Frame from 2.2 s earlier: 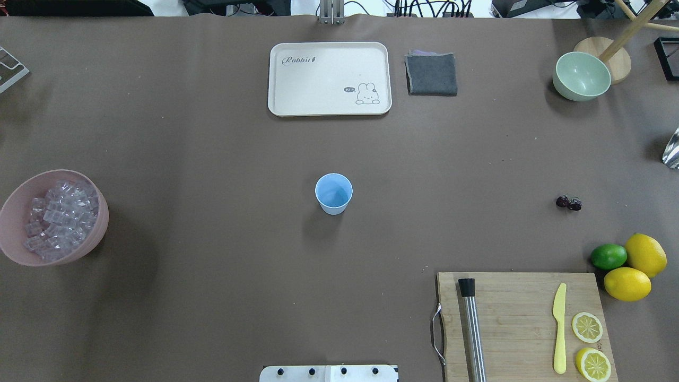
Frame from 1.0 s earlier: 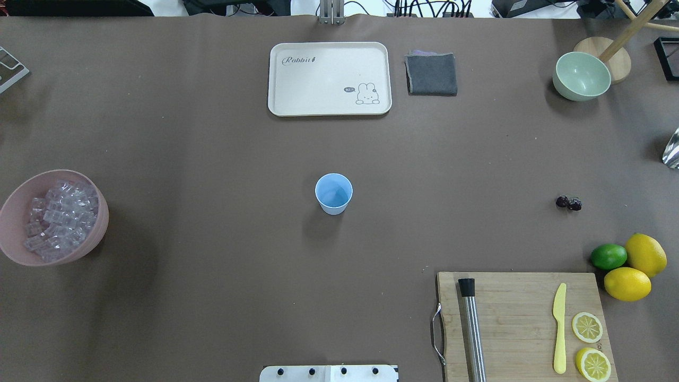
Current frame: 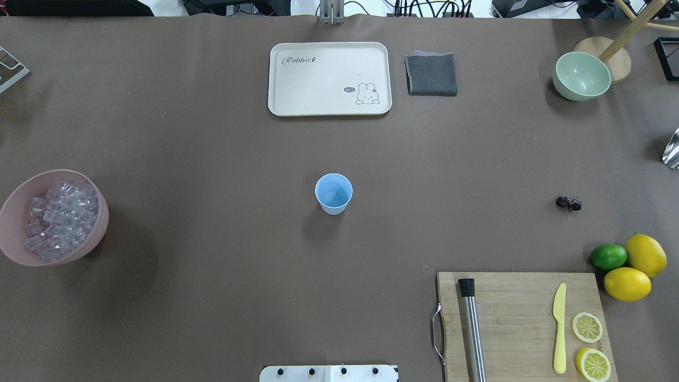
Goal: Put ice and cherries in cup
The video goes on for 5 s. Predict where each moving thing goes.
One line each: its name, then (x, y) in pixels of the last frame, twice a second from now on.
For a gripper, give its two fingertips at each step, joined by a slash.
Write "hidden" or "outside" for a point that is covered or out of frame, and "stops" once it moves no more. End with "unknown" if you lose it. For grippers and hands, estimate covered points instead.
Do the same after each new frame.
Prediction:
clear ice cube: (81, 235) (81, 235) (81, 235) (81, 235) (81, 235) (81, 235) (81, 235) (81, 235) (81, 236) (78, 233) (70, 219)
robot's left gripper: outside outside outside outside/(13, 156) (38, 199)/(71, 207) (49, 223)/(84, 232) (51, 226)/(86, 236) (59, 232)/(90, 242) (69, 236)/(87, 242) (69, 236)/(85, 241) (61, 228)/(77, 233)

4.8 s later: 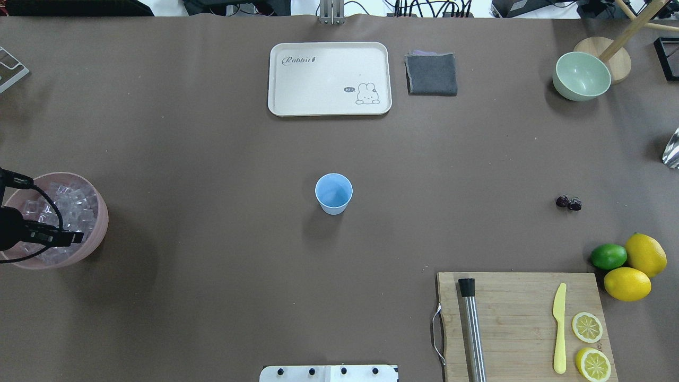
clear ice cube: (75, 231) (64, 206) (102, 159) (196, 139) (280, 151) (322, 157) (328, 172) (331, 179) hidden hidden hidden
robot's left gripper: (66, 233)/(82, 239) (56, 212)/(71, 217) (99, 165)/(114, 169) (193, 148)/(207, 147) (277, 160)/(294, 158) (317, 165)/(335, 163) (324, 176)/(342, 175) (327, 184)/(345, 183) (333, 193)/(351, 192) (328, 192)/(347, 192) (317, 194)/(353, 193)

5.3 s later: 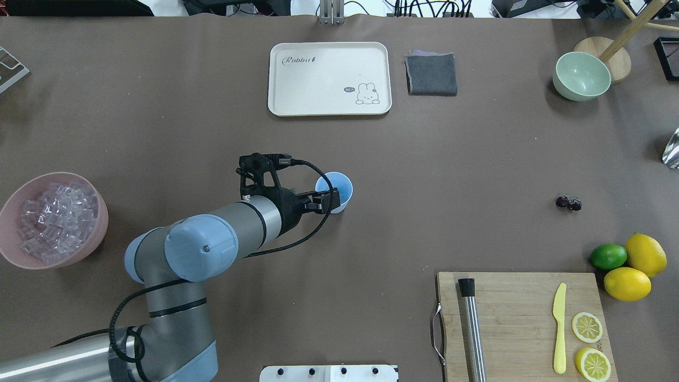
clear ice cube: (29, 233) hidden hidden (29, 233) (29, 233) (29, 234) (30, 236) (31, 237) (33, 238) (46, 220) (65, 190)
robot's left gripper: (298, 193)/(336, 193) (210, 184)/(251, 193) (89, 170)/(128, 189) (27, 195)/(57, 220) (20, 206)/(41, 238) (24, 222)/(36, 244) (26, 231)/(36, 249) (27, 234)/(37, 252) (30, 235)/(38, 250) (33, 235)/(38, 245) (38, 219)/(43, 228)

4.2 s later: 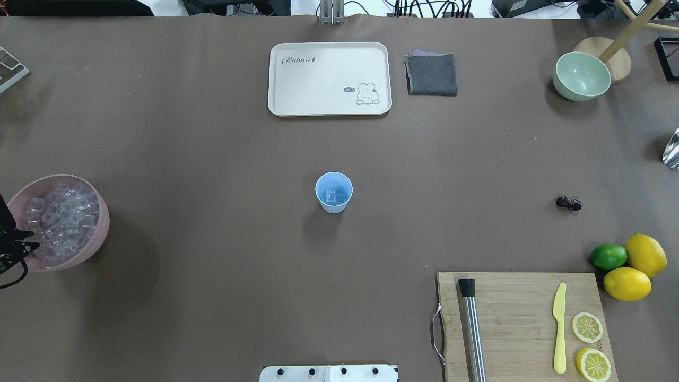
clear ice cube: (34, 239) (53, 209) (72, 180) (131, 153) (246, 157) (327, 176) (339, 185) (335, 190) stops
robot's left gripper: (32, 237)/(38, 248) (35, 235)/(40, 244) (44, 196)/(50, 204) (127, 139)/(135, 143) (259, 154)/(268, 155) (324, 171)/(334, 171) (338, 178)/(348, 177) (322, 180)/(349, 179) (253, 182)/(290, 185) (133, 134)/(171, 149) outside

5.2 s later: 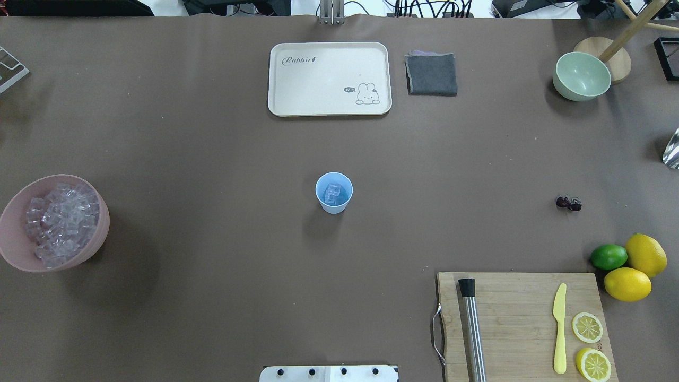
pair of dark cherries: (569, 203) (569, 203) (569, 203) (569, 203) (569, 203) (567, 203) (563, 202) (559, 202) (531, 188) (462, 157) (393, 164)
robot's right gripper: outside outside (590, 156)/(636, 153) (561, 176)/(600, 164) (561, 186)/(592, 173) (563, 196)/(586, 187) (565, 199)/(582, 192) (568, 198)/(573, 196) (544, 182)/(545, 181) (469, 150)/(470, 150) (398, 155)/(399, 156)

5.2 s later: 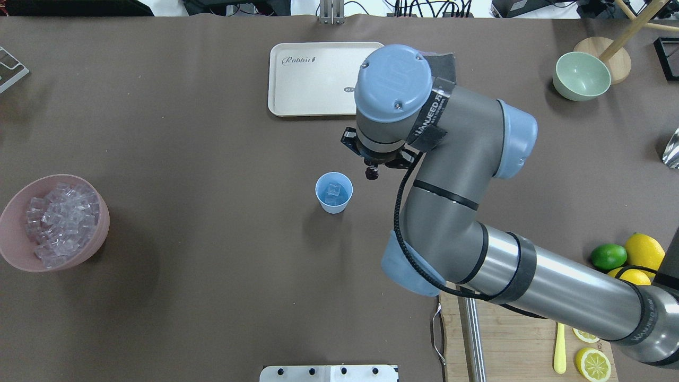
pair of dark cherries: (371, 169) (342, 188) (334, 197) stops
robot's right gripper: (377, 160)/(378, 161) (339, 174)/(342, 175) (325, 170)/(355, 182) (374, 148)/(418, 162) (486, 109)/(533, 113) (665, 104)/outside outside outside outside outside outside

